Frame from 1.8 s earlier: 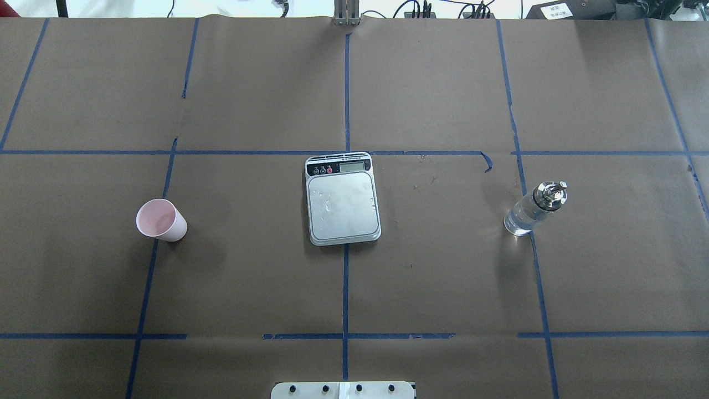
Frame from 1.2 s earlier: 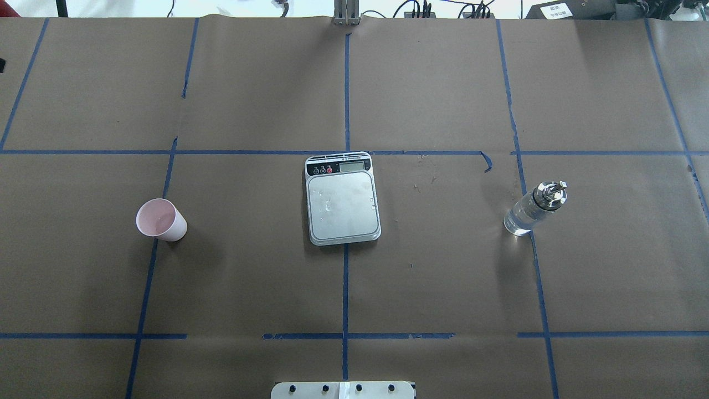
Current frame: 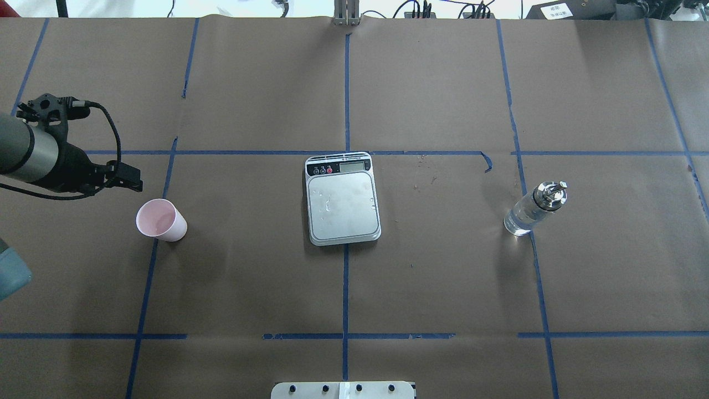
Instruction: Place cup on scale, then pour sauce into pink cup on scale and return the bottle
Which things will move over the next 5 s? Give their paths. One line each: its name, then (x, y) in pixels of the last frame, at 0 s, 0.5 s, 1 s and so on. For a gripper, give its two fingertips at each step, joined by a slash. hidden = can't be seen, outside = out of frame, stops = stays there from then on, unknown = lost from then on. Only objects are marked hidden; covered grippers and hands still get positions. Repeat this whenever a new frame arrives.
pink cup: (162, 221) (162, 221) (162, 221) (163, 221) (207, 207) (271, 187) (328, 175) (342, 195) stops
robot's left gripper: (96, 188)/(139, 185) (113, 209)/(156, 205) (123, 217)/(165, 214) (136, 221)/(162, 219) (154, 206)/(156, 206) (218, 167)/(219, 167) (316, 182)/(317, 182) (325, 201)/(327, 200) (316, 200)/(343, 187) (263, 164)/(311, 144) (192, 120)/(242, 105)
robot's right gripper: outside outside outside outside outside outside outside outside outside outside (625, 169)/(677, 177)

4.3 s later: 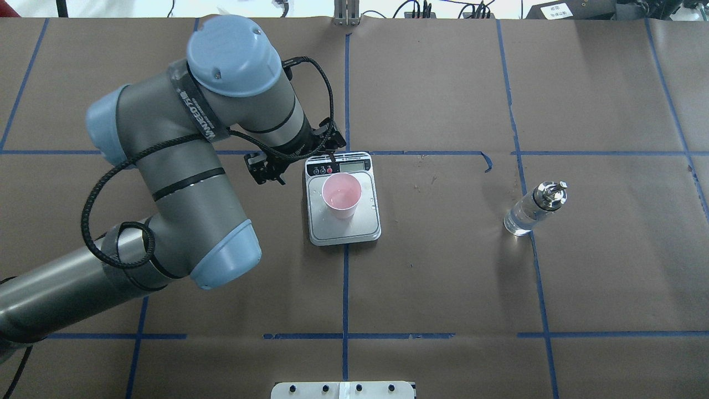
clear glass bottle with metal spout: (535, 208) (535, 208) (535, 208) (535, 208) (535, 208) (535, 208) (535, 207) (530, 201) (520, 189) (500, 170) (480, 155)
robot's left gripper: (284, 178)/(329, 158) (223, 136)/(272, 118) (129, 97)/(182, 89) (57, 85)/(111, 90) (2, 86)/(55, 103) outside/(47, 101) outside/(47, 100) outside/(47, 99) outside/(47, 96) outside/(34, 89) outside
robot's right gripper: outside (673, 146)/outside (560, 207)/(612, 217) (537, 231)/(583, 235) (530, 220)/(574, 219) (512, 220)/(555, 218) (510, 211)/(552, 209) (500, 195)/(542, 193) (500, 187)/(529, 183) (477, 169)/(507, 160) (462, 150)/(492, 134)

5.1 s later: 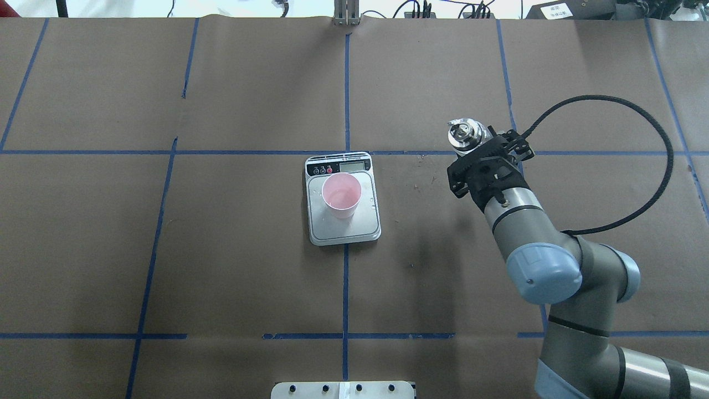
clear glass bottle with metal spout: (474, 151) (449, 159) (437, 168) (429, 155) (424, 145) (422, 145) (421, 153) (412, 159) (424, 165) (467, 173) (512, 171)
robot's right gripper: (458, 148)/(487, 130) (439, 160)/(459, 138) (434, 164)/(439, 142) (427, 155)/(422, 135) (429, 139)/(420, 118) (427, 139)/(420, 118) (422, 150)/(427, 130) (403, 153)/(423, 135) (401, 159)/(432, 149) (450, 167)/(482, 164) (492, 162)/(522, 166)

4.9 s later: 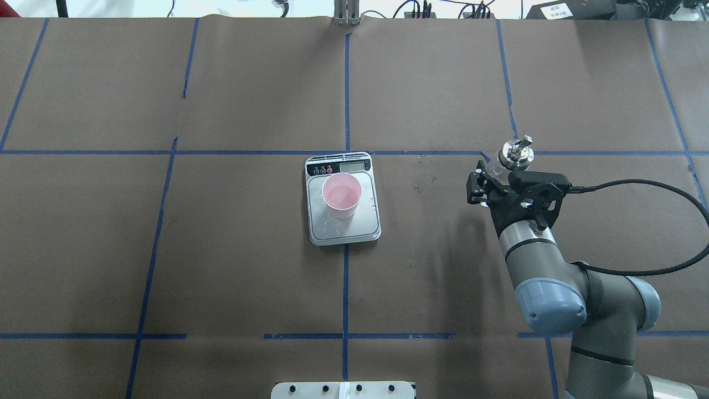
clear glass bottle with metal spout: (503, 171) (535, 173) (541, 176) (544, 180) (547, 184) stops
robot's right gripper: (482, 163)/(513, 166) (515, 163)/(545, 169) (526, 167)/(555, 174) (527, 169)/(556, 176) (527, 171)/(555, 178) (511, 183)/(550, 193) (520, 209)/(563, 214) (533, 239)/(580, 244) (587, 213)/(642, 213) (695, 152)/outside outside

